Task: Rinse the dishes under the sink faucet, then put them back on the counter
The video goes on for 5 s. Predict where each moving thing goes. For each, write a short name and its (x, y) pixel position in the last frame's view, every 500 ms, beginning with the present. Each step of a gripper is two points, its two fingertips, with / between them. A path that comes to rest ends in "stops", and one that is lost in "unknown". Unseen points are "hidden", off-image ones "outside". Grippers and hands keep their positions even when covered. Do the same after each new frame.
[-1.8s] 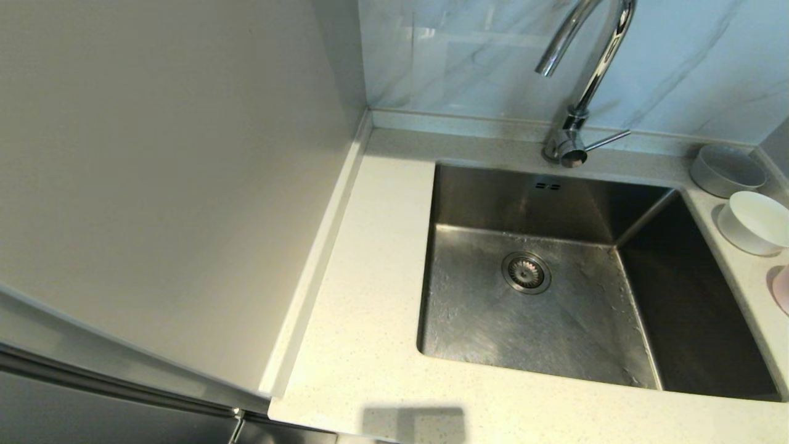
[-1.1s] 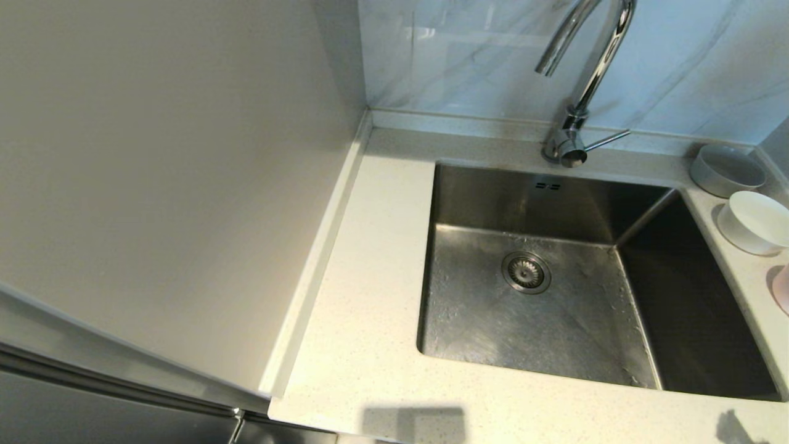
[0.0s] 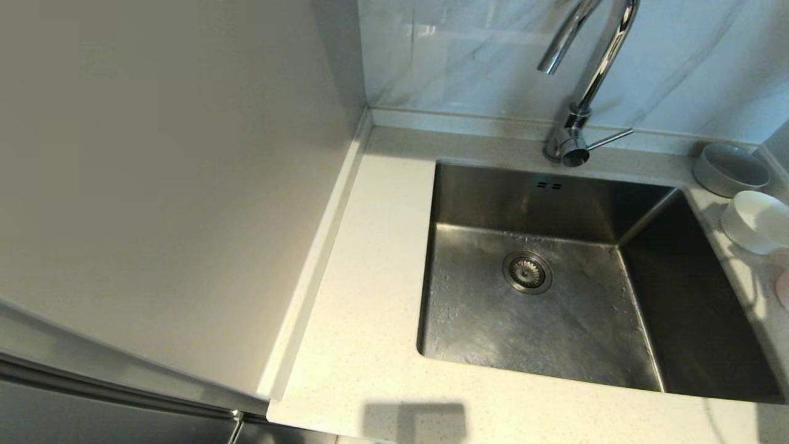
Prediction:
grey bowl: (727, 171) (727, 171) (727, 171) (727, 171) (727, 171) (733, 170) (738, 168) (731, 143) (708, 161) (678, 204) (643, 256)
robot's right gripper: outside (760, 182)/(761, 181) (724, 187)/(745, 177) (705, 183)/(747, 165) (699, 193)/(748, 173) (716, 187)/(726, 183) (715, 179)/(716, 179) (708, 154)/(709, 153) (692, 153)/(693, 152) (668, 214)/(669, 213) (634, 274)/(634, 273)

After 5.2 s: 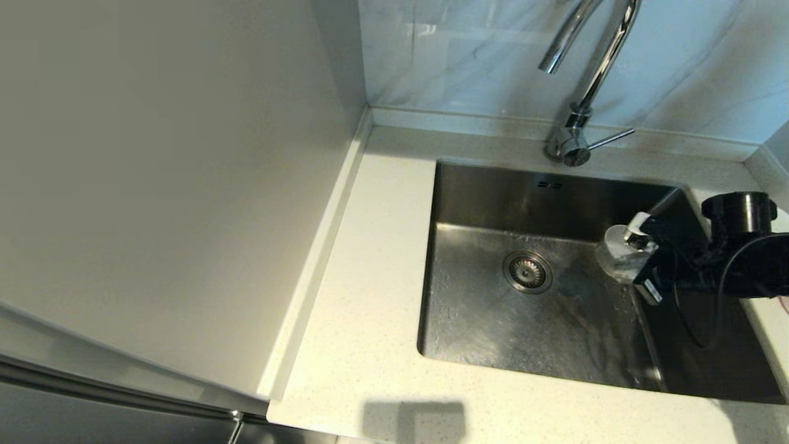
grey bowl: (626, 254) (604, 252) (595, 254) stops
robot's right gripper: (617, 274)/(618, 273) (587, 276)/(587, 275) (581, 272)/(582, 271) (577, 273)/(589, 260) (595, 247)/(624, 223) (714, 199)/(767, 168) (754, 238)/outside (740, 255)/outside (729, 260)/(782, 232) (727, 263)/(779, 234) (732, 260)/(771, 239)

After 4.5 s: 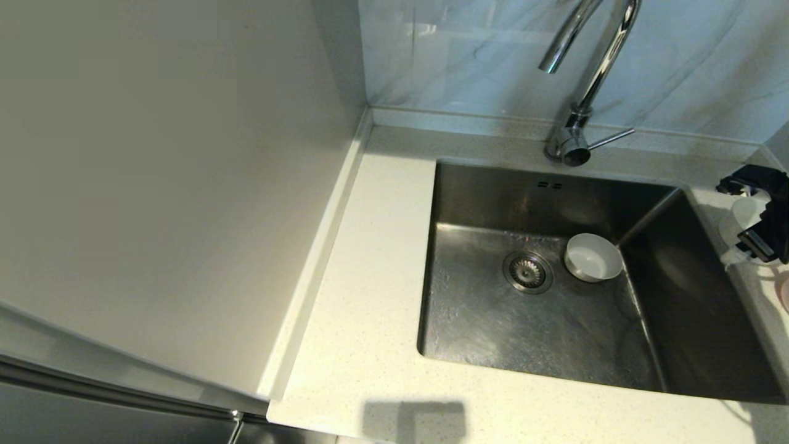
white bowl: (758, 231) (763, 228) (768, 226) (736, 225) (679, 264) (630, 286) (588, 292) (564, 285) (550, 275) (538, 266) (534, 265)
robot's right gripper: (727, 263)/(779, 235) (733, 259)/(770, 239) (747, 252)/(748, 252) (714, 245)/(715, 244) (668, 285)/(669, 284) (616, 315)/(617, 314) (583, 322)/(584, 322) (540, 308)/(540, 308) (526, 273)/(527, 272) (516, 265)/(516, 265) (512, 272)/(514, 271)

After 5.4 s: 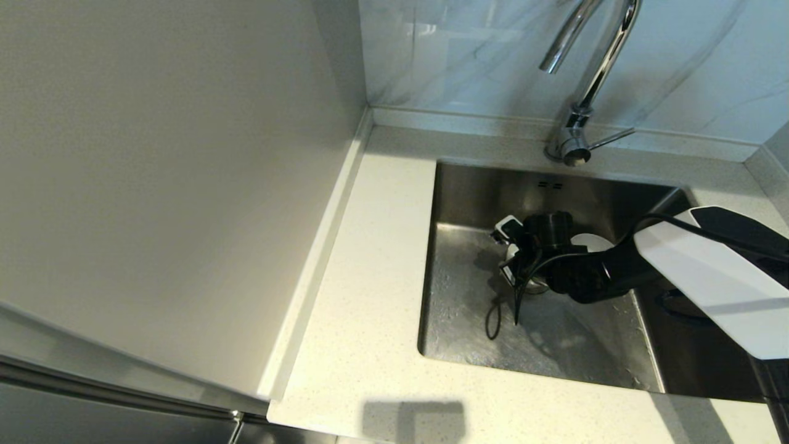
robot's right gripper: (505, 267)/(525, 254) (568, 227)/(608, 205) outside outside outside outside outside outside outside outside outside

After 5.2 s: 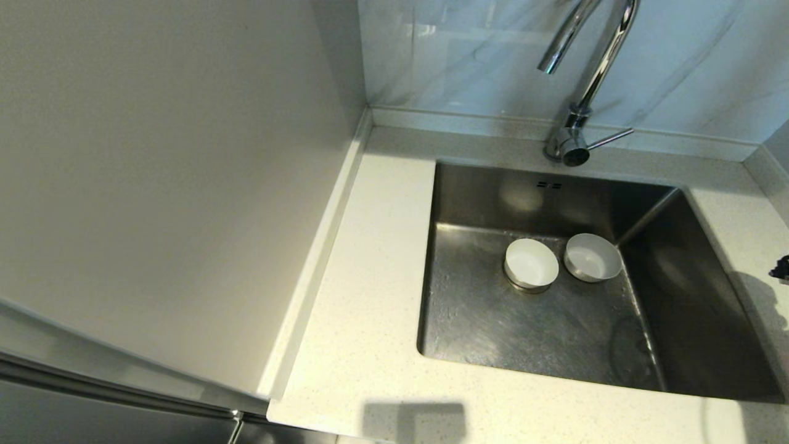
pink bowl: (788, 363) (720, 327) (666, 328) (624, 325) (604, 323) (590, 324) stops
robot's right gripper: outside (688, 344)/(690, 343) (639, 346)/(640, 345) (594, 339)/(595, 338) (580, 337)/(583, 335) (571, 338)/(598, 322) (609, 300)/(654, 282) (629, 174)/(667, 162) (633, 109)/(635, 108) (601, 103)/(603, 103) (596, 123)/(597, 123)

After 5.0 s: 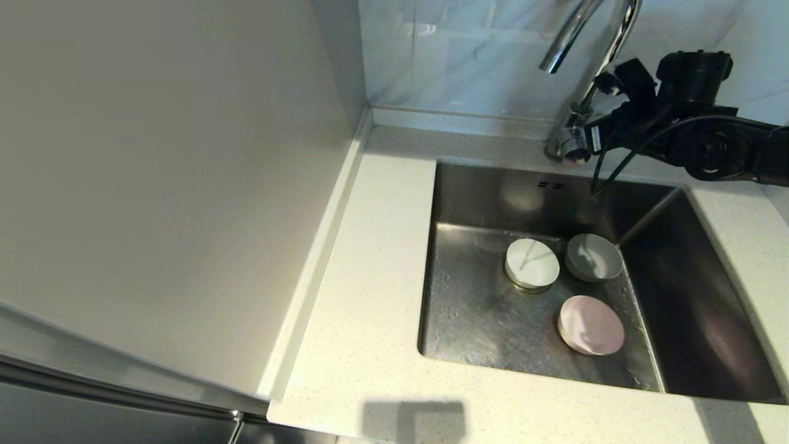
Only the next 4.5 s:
robot's right gripper: (596, 123)/(597, 123) (624, 142)/(625, 142) (642, 150)/(643, 149) (699, 135)/(701, 134) (758, 228)/(760, 227) outside outside outside stops

